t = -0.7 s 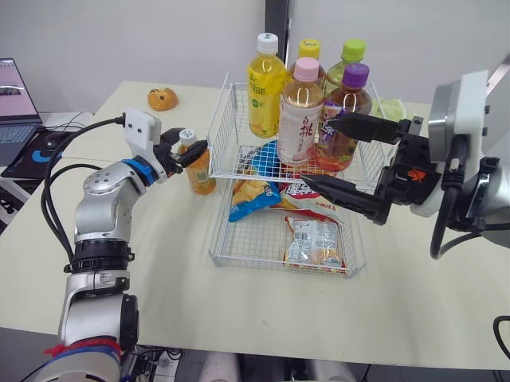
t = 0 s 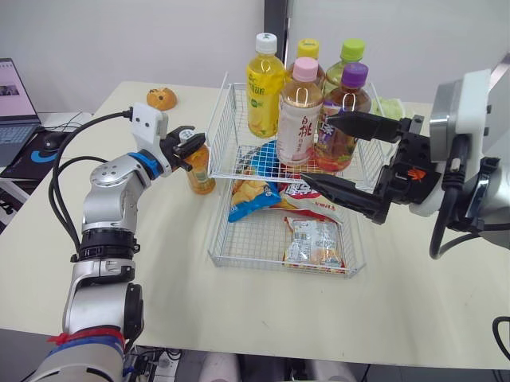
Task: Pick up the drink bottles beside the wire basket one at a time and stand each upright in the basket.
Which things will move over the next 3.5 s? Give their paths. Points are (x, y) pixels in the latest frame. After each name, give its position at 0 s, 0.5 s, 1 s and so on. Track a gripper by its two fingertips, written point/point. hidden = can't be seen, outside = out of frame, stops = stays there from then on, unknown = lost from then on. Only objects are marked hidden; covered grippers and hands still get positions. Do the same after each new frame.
orange drink bottle with white cap: (198, 164) (200, 101) (203, 38) (253, 93) (258, 106) stops
left gripper: (205, 135)/(194, 127) outside outside (277, 41)/(271, 29) (286, 61)/(273, 34) (217, 53)/(196, 32) (133, 118)/(101, 108) (139, 182)/(103, 178)
right gripper: (300, 174)/(325, 120) (298, 173)/(324, 119) (297, 172)/(323, 118) (300, 171)/(329, 119) (304, 175)/(333, 120) (356, 143)/(389, 97) (443, 132)/(481, 108) (455, 187)/(494, 179)

